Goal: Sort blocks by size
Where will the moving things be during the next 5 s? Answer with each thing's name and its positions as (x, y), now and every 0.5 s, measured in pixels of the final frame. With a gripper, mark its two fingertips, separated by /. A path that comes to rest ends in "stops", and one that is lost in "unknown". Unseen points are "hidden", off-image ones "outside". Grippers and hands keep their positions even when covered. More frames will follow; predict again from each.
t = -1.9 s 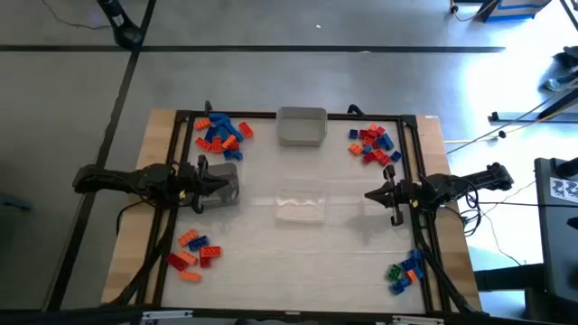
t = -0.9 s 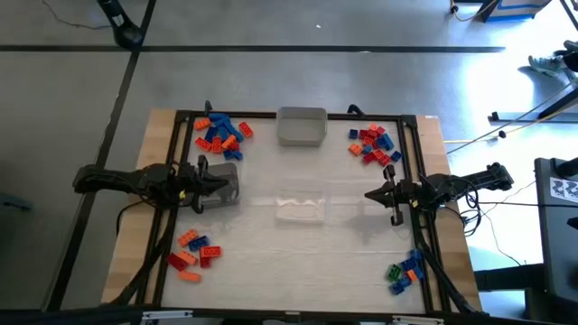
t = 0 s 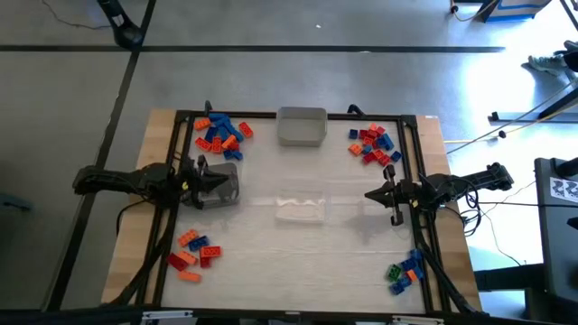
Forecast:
robot's left gripper: (228, 178)/(228, 179) (228, 179)/(228, 179) (227, 176)/(227, 176) (223, 164)/(223, 164) (222, 151)/(222, 151) (230, 146)/(230, 147) (234, 146)/(234, 146) stops
robot's right gripper: (364, 197)/(364, 196) (364, 197)/(364, 196) (365, 194)/(365, 193) (373, 173)/(373, 173) (386, 142)/(386, 142) (382, 129)/(382, 129) (378, 127)/(378, 127) (381, 143)/(388, 139) (380, 143)/(393, 138) (374, 141)/(387, 137) (376, 144)/(385, 141)

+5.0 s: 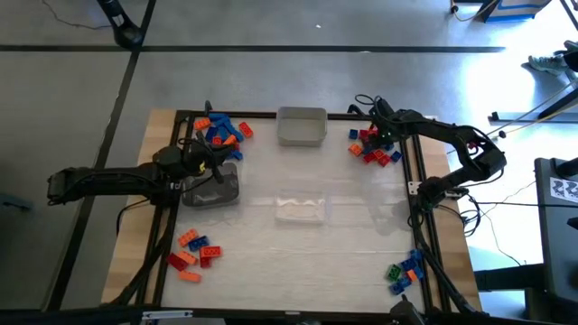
small blue block: (353, 134) (353, 134) hidden (353, 134) (353, 134) (353, 134) hidden hidden hidden hidden (323, 120)
robot's right gripper: (376, 144)/(385, 141) (377, 139)/(383, 136) (339, 122)/(343, 118) (315, 125)/(319, 120) (315, 127)/(322, 119) (343, 122)/(353, 112) (349, 133)/(356, 123) (350, 140)/(354, 130) (351, 142)/(354, 133) (354, 133)/(356, 129) (330, 121)/(332, 117)

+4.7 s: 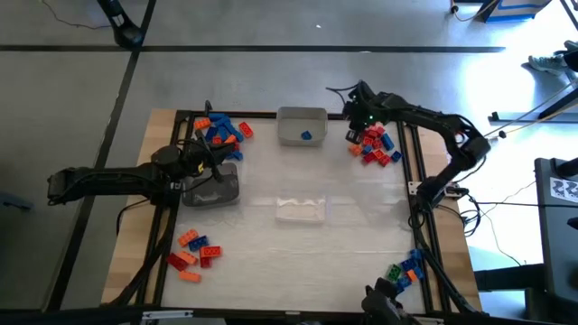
small blue block: hidden (323, 120) (314, 124) (314, 131) stops
robot's left gripper: (236, 145)/(236, 145) (236, 145)/(236, 145) (236, 145)/(236, 145) (235, 142)/(235, 143) (237, 130)/(244, 142) (243, 133)/(251, 145) (237, 141)/(246, 151) (236, 149)/(245, 158) (237, 151)/(245, 160) (238, 154)/(247, 162) (241, 152)/(250, 161)
robot's right gripper: (351, 127)/(353, 122) (319, 123)/(320, 119) (309, 126)/(311, 122) (309, 128)/(314, 117) (317, 120)/(322, 107) stops

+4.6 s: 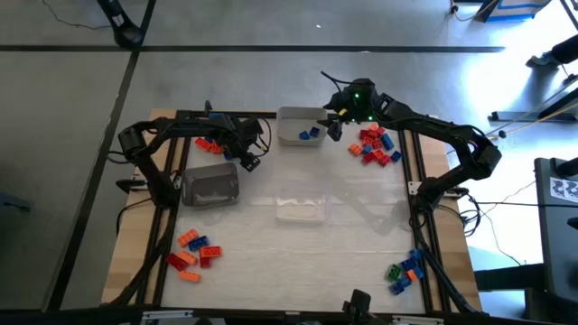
robot's left gripper: (239, 154)/(248, 162) (241, 153)/(250, 162) (245, 157)/(248, 162) (255, 144)/(257, 148) (288, 118)/(290, 123) (293, 114)/(297, 121) (278, 114)/(282, 124) (237, 137)/(243, 146) (234, 143)/(240, 151) (237, 144)/(239, 154) (235, 144)/(236, 154)

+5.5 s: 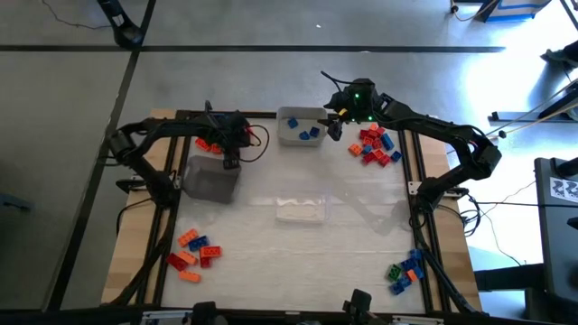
small red block: hidden hidden hidden (257, 134) (282, 125) (296, 122) (289, 132) stops
dark gray plastic container: (211, 180) (212, 180) (214, 180) (214, 180) (214, 180) (214, 180) (214, 180) (214, 180) (212, 182) (206, 190) (205, 192)
robot's left gripper: (237, 146)/(237, 156) (237, 151)/(237, 155) (237, 145)/(238, 149) (261, 133)/(262, 137) (288, 125)/(290, 129) (297, 120)/(299, 126) (284, 120)/(287, 129) (247, 136)/(249, 144) (234, 153)/(236, 160) (225, 166)/(227, 174) (236, 153)/(239, 160)

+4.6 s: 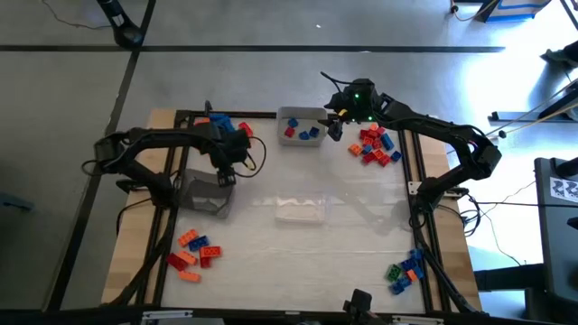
small blue block: hidden hidden hidden hidden hidden hidden hidden hidden (275, 124) (289, 123) (298, 133)
robot's left gripper: (227, 166)/(229, 174) (236, 153)/(239, 160) (233, 153)/(235, 164) (235, 151)/(230, 160) (233, 149)/(228, 158) (231, 150)/(225, 159) (230, 150)/(227, 156) (240, 143)/(238, 149) (271, 121)/(272, 128) (292, 122)/(293, 129) (294, 119)/(298, 130)
robot's right gripper: (319, 121)/(325, 108) (319, 121)/(325, 108) (319, 121)/(325, 108) (318, 124)/(324, 111) (318, 124)/(323, 110) (317, 124)/(323, 110) (317, 123)/(323, 110) (320, 120)/(326, 106) (324, 117)/(331, 103) (326, 115)/(333, 101) (330, 114)/(338, 101)

